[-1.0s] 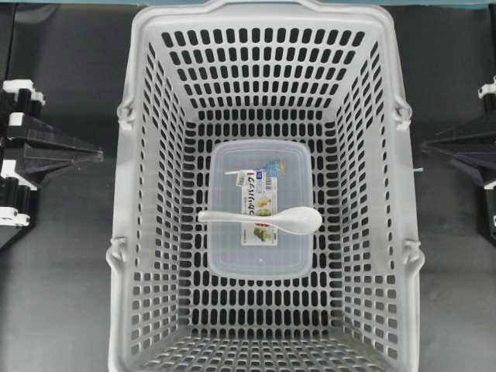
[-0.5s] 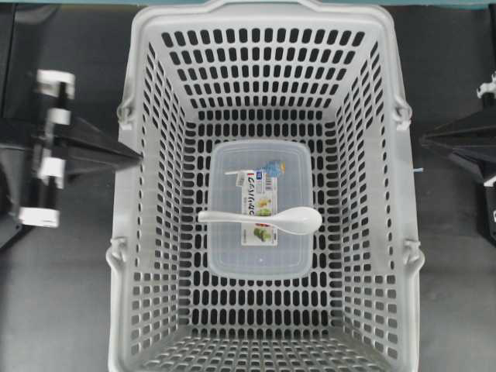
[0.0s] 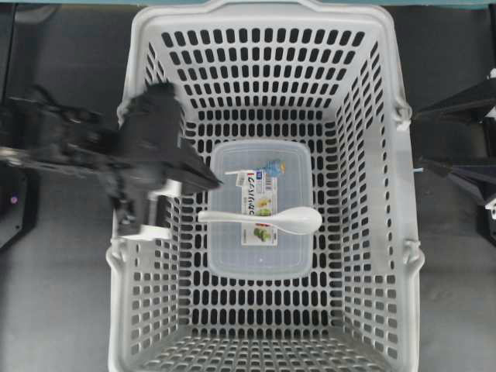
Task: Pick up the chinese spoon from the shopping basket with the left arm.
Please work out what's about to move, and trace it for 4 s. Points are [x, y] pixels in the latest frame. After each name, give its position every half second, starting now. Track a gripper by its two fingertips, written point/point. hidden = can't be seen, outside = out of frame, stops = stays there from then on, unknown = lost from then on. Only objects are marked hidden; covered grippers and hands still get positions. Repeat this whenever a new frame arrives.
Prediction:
white chinese spoon: [266, 219] [266, 219] [266, 220] [268, 222] [269, 207] [270, 203] stops
robot's left gripper: [216, 182]/[216, 187] [251, 182]/[244, 235] [256, 200]/[249, 249] [250, 216]/[249, 228] [255, 188]/[253, 202] stops

